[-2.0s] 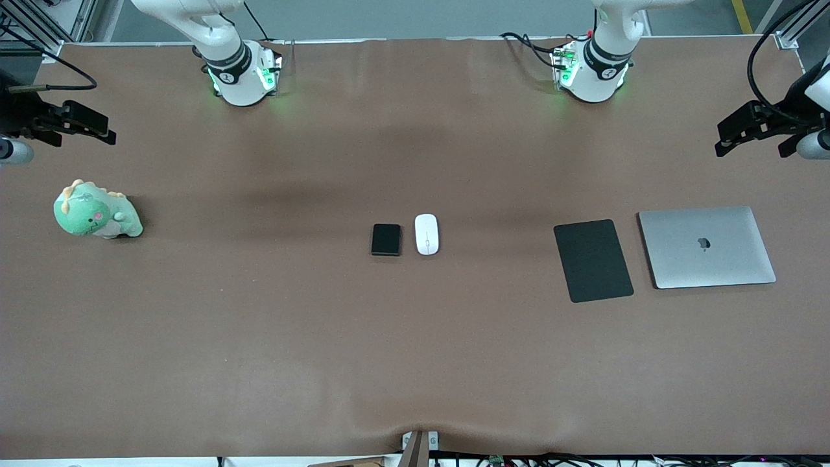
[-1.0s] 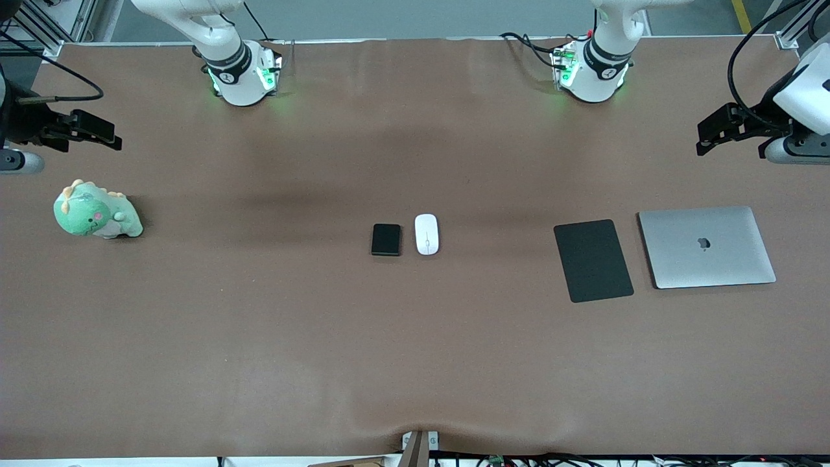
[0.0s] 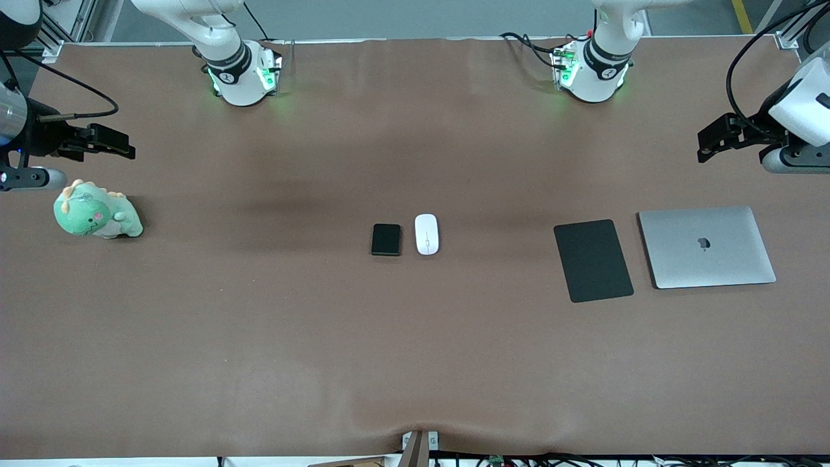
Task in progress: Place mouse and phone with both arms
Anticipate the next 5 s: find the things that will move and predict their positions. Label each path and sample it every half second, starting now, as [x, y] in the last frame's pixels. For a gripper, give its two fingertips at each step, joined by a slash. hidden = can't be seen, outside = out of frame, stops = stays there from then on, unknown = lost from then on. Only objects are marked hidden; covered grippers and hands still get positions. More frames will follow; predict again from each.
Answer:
robot's left gripper: [702, 158]/[759, 159] [693, 170]/[748, 171] [666, 188]/[717, 188] [624, 199]/[671, 202] [597, 218]/[640, 223] [560, 225]/[601, 229] [515, 230]/[554, 235] [474, 233]/[511, 235] [438, 240]/[472, 241] [420, 232]/[451, 232] [413, 228]/[442, 227]
robot's right gripper: [85, 157]/[133, 154] [85, 157]/[133, 154] [86, 156]/[133, 154] [86, 157]/[133, 154] [89, 157]/[136, 154] [103, 161]/[149, 158] [124, 164]/[169, 158] [147, 165]/[190, 160] [167, 169]/[209, 166] [181, 171]/[222, 169] [215, 171]/[256, 171]

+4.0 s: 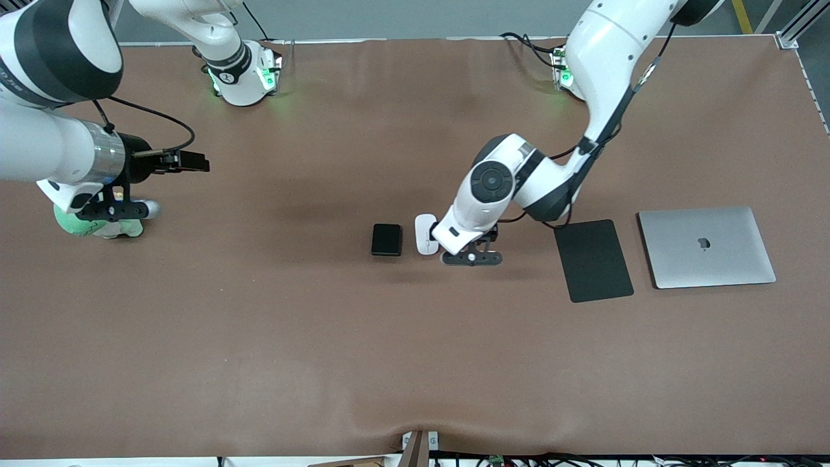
white computer mouse: [427, 233] [427, 233] [427, 233] [427, 233] [427, 233] [427, 233] [435, 244] hidden hidden [584, 254] [593, 254]
robot's left gripper: [442, 241]/[477, 241] [421, 234]/[453, 233] [413, 228]/[442, 226] [414, 231]/[442, 229] [413, 232]/[439, 231] [415, 233]/[436, 232] [423, 244]/[445, 243] [456, 254]/[480, 251] [516, 256]/[540, 251] [566, 257]/[590, 252] [586, 255]/[609, 252]
robot's right gripper: [165, 168]/[207, 165] [179, 171]/[221, 169] [212, 171]/[254, 171] [229, 182]/[270, 183] [260, 186]/[300, 190] [261, 188]/[302, 192] [269, 188]/[309, 194] [294, 194]/[334, 202] [326, 205]/[363, 214] [347, 216]/[382, 224] [357, 228]/[391, 234]

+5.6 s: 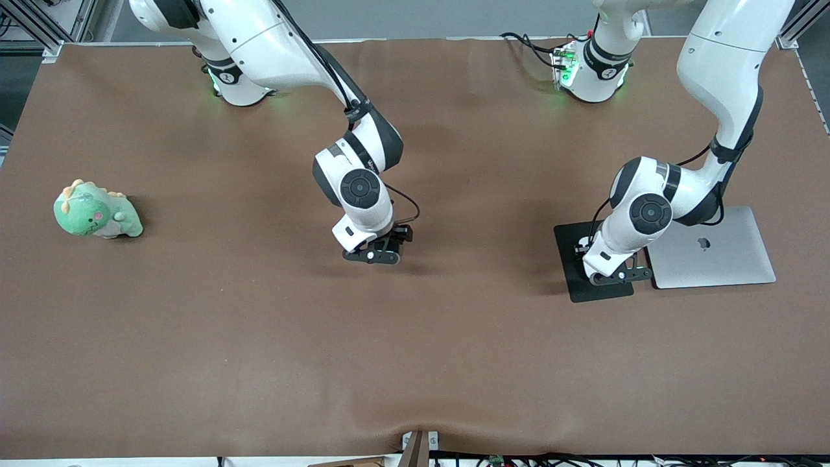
small black phone: [386, 239] [386, 239] [386, 239] [386, 239] [386, 239] [386, 239] [386, 238] [382, 236] [356, 237] [312, 238] [267, 235]
robot's left gripper: [582, 258]/[604, 255] [581, 259]/[603, 256] [580, 266]/[614, 261] [627, 287]/[670, 279] [685, 276]/[737, 270] [716, 225]/[774, 222] [729, 168]/[792, 165] [753, 161]/[815, 162] [746, 161]/[808, 163] stops
robot's right gripper: [367, 237]/[400, 240] [372, 237]/[405, 239] [368, 237]/[400, 239] [368, 238]/[400, 239] [369, 239]/[401, 240] [370, 240]/[402, 241] [375, 240]/[401, 240] [371, 235]/[397, 237] [345, 229]/[373, 235] [297, 231]/[326, 237] [257, 228]/[286, 233]

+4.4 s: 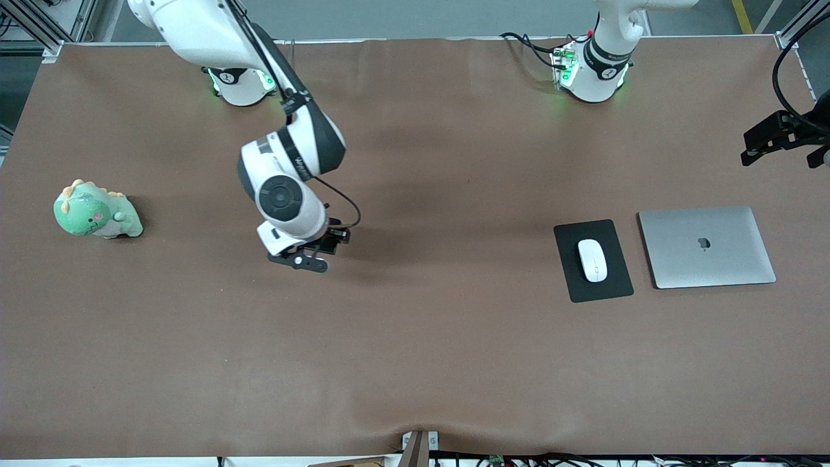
small black phone: [323, 239] [279, 236] [234, 233] [188, 234] [165, 236] [166, 236] [172, 235] stops
robot's right gripper: [308, 232]/[337, 238] [269, 228]/[298, 234] [225, 231]/[253, 234] [176, 233]/[203, 234] [154, 237]/[181, 237] [155, 234]/[181, 235] [162, 234]/[188, 235] [157, 233]/[189, 234] [136, 232]/[170, 232] [129, 222]/[165, 219] [107, 200]/[147, 195]

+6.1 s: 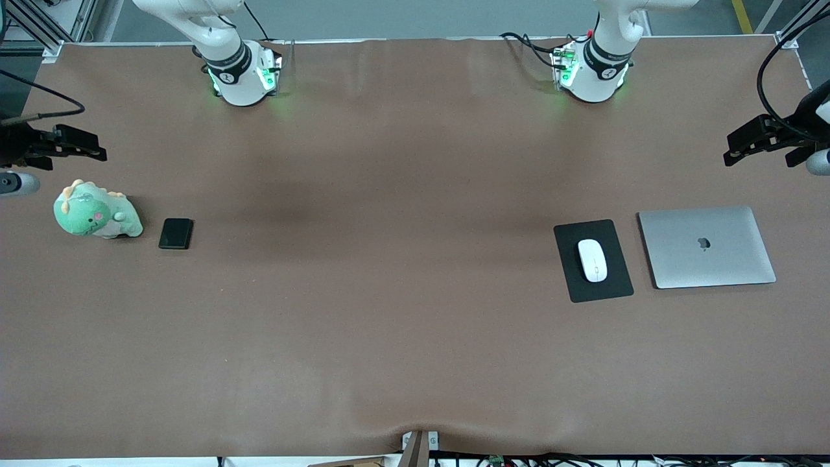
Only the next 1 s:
robot's right gripper: [55, 165]/[105, 156] [53, 147]/[104, 139] [60, 147]/[110, 140]

